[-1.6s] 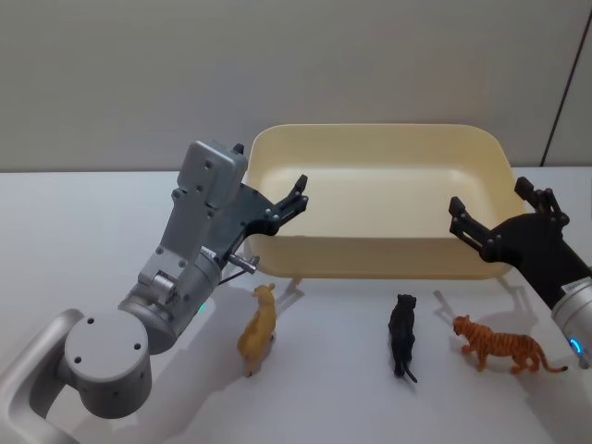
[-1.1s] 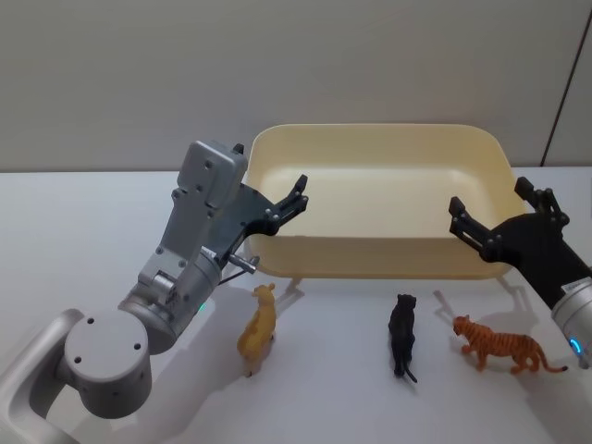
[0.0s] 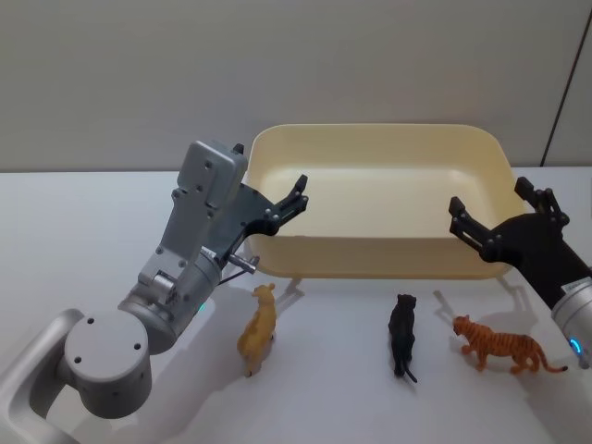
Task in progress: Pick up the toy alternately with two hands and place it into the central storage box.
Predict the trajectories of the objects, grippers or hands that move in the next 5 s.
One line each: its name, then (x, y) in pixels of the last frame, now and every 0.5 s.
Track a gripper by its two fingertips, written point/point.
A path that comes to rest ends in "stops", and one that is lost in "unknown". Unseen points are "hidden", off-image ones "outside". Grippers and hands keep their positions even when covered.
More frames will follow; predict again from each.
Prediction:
orange striped toy tiger: (502, 345) (502, 345) (502, 345) (502, 345) (502, 345) (502, 345) (502, 345) (502, 345) (502, 344) (503, 332) (508, 309)
right gripper: (455, 200)/(521, 180) (455, 200)/(521, 180) (455, 200)/(521, 180) (460, 202)/(526, 180) (489, 219)/(552, 189) (521, 270)/(575, 232) (528, 332)/(571, 284) (523, 362)/(557, 312) (525, 363)/(547, 325) (533, 349)/(544, 327) (542, 325)/(549, 312)

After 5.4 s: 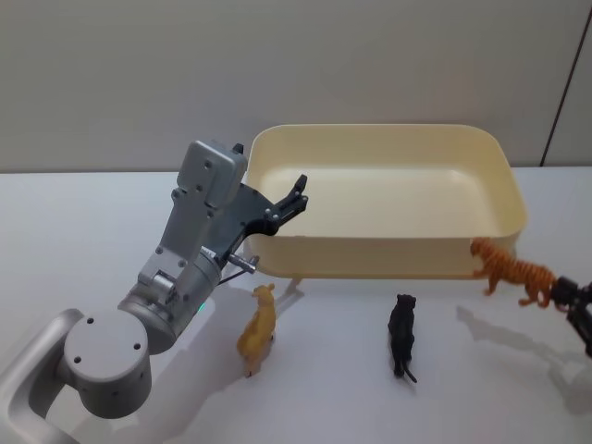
orange striped toy tiger: (517, 274) (516, 201) (460, 173) (416, 217) (409, 231) stops
right gripper: (553, 291)/(560, 282) (550, 224)/(558, 214) (490, 194)/(499, 185) (431, 171)/(450, 161) (397, 166)/(439, 144) (402, 184)/(458, 153) (419, 231)/(472, 190) (436, 295)/(482, 244) (432, 342)/(474, 286) (410, 360)/(451, 307) (384, 355)/(428, 309)

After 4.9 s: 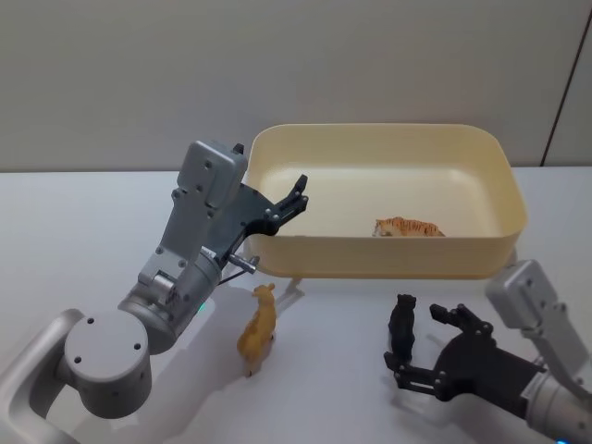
black toy panther: (401, 335) (400, 334) (393, 327) (392, 311) (403, 256) (398, 212) (384, 202) (370, 230) stops
right gripper: (388, 357)/(433, 310) (372, 345)/(411, 308) (378, 337)/(408, 319) (382, 321)/(412, 308) (397, 271)/(426, 254) (391, 227)/(418, 211) (371, 197)/(403, 181) (351, 186)/(395, 165) (374, 181)/(427, 155) (426, 185)/(484, 161) (452, 190)/(512, 166)

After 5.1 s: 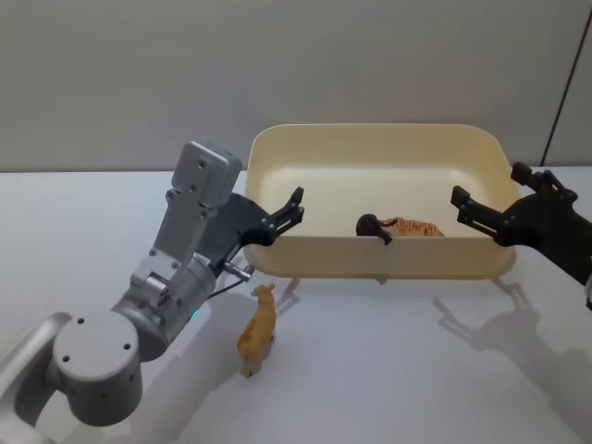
yellow toy animal: (258, 330) (258, 330) (258, 330) (258, 330) (258, 330) (258, 330) (258, 330) (259, 330) (258, 310) (253, 265) (249, 220)
left gripper: (233, 159)/(300, 189) (201, 201)/(269, 222) (190, 230)/(258, 250) (208, 247)/(275, 276) (225, 268)/(287, 300) (230, 285)/(290, 315) (230, 298)/(289, 325) (235, 309)/(285, 332) (240, 299)/(277, 316) (238, 258)/(270, 272) (235, 217)/(263, 228)

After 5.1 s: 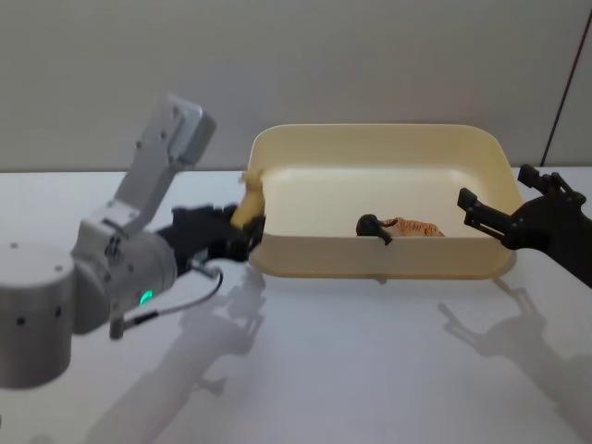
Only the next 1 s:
yellow toy animal: (248, 211) (275, 143) (311, 181)
left gripper: (235, 209)/(262, 219) (263, 141)/(290, 153) (294, 124)/(325, 139)

